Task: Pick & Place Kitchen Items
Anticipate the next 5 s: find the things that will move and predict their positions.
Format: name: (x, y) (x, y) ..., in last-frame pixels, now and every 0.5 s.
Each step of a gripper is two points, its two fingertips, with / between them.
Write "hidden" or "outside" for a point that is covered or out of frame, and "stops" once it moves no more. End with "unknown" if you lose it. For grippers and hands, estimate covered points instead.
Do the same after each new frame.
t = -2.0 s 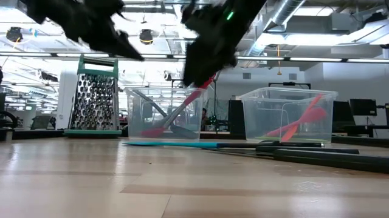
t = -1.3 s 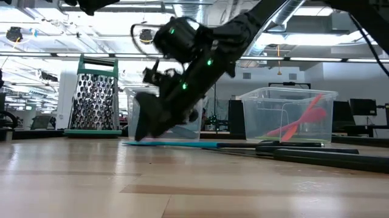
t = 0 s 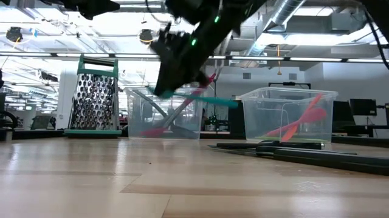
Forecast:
teal spatula: (191, 97) (255, 44) (286, 67) (293, 86) (289, 96) (275, 131) stops
robot's left gripper: (119, 10)/(114, 1) (119, 10)/(114, 1) (119, 12)/(116, 5) (119, 13)/(116, 5) (124, 19)/(121, 13) (127, 20)/(124, 14) (145, 36)/(142, 29) (193, 68)/(196, 61) (245, 72)/(253, 66) (269, 109)/(279, 108) (273, 142)/(285, 145)
robot's right gripper: (156, 95)/(159, 96) (227, 48)/(229, 48) (264, 81)/(265, 80) (276, 99)/(276, 99) (273, 100)/(273, 100) (269, 96)/(271, 95) (256, 34)/(257, 40) outside outside outside outside

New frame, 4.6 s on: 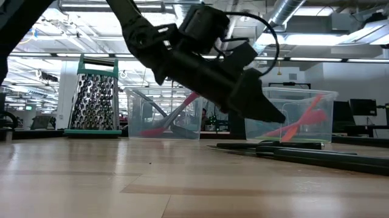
black knife: (269, 145) (268, 144) (267, 143) (260, 125) (219, 80) (165, 8) hidden hidden hidden hidden hidden
robot's left gripper: (270, 116)/(281, 116) (269, 140)/(279, 144) (254, 148)/(259, 150) (250, 123)/(254, 124) (213, 81)/(215, 80) (170, 15)/(171, 8) outside outside outside outside outside

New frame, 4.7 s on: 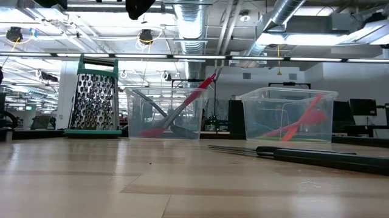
robot's left gripper: outside outside (159, 6)/outside (159, 3)/outside (163, 13)/outside (171, 25)/(171, 5) (176, 20)/(167, 0) (226, 37)/(210, 20) (272, 46)/(255, 31) (306, 87)/(297, 79) (310, 116)/(305, 121)

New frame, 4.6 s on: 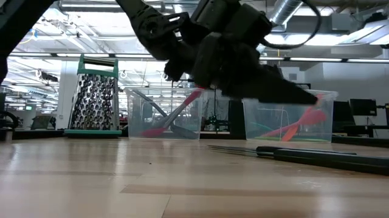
black-handled knife: (313, 159) (304, 156) (295, 154) (263, 149) (234, 144) (234, 144) (234, 144) (234, 144) (234, 144) hidden hidden
black-handled knife: (286, 151) (282, 150) (279, 150) (258, 146) (238, 142) stops
robot's left gripper: (314, 94)/(303, 88) (309, 121)/(303, 125) (286, 138)/(282, 143) (241, 140)/(245, 144) (214, 70)/(215, 64) (151, 4)/outside outside (103, 5)/outside (101, 33)/(101, 33) stops
robot's right gripper: outside outside outside outside (296, 7)/(303, 14) (243, 57)/(241, 57) (232, 106)/(229, 105) (241, 146)/(234, 143) (244, 149)/(243, 148) (233, 119)/(233, 119) (240, 22)/(240, 24)

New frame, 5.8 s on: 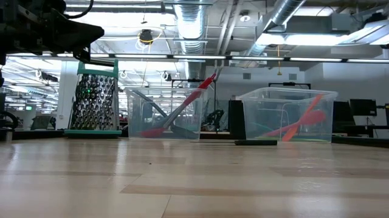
robot's left gripper: (104, 32)/(103, 32) (104, 33)/(103, 32) (104, 33)/(103, 32) (104, 33)/(103, 32) (104, 33)/(103, 32) (104, 32)/(103, 32) (104, 32)/(103, 32) (106, 34)/(106, 34) (106, 34)/(106, 33) (107, 40)/(107, 39) (108, 44)/(108, 44)
robot's right gripper: outside outside outside outside outside outside outside outside/(377, 2) (243, 53)/(240, 55) (237, 106)/(232, 104) (247, 136)/(242, 132)

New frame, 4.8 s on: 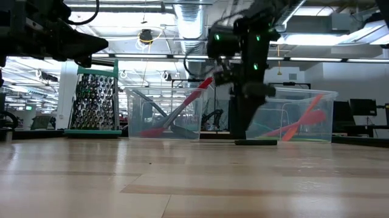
black-handled knife: (239, 142) (239, 142) (247, 143) (248, 131) (263, 56) hidden hidden hidden hidden hidden hidden
robot's left gripper: (108, 44)/(108, 44) (108, 43)/(108, 43) (108, 44)/(108, 43) (108, 44)/(108, 44) (108, 30)/(108, 30) (103, 15)/(103, 14) stops
robot's right gripper: (242, 128)/(238, 125) (245, 146)/(240, 142) (249, 150)/(248, 149) (241, 135)/(240, 135) (244, 53)/(244, 55) outside outside outside outside outside outside

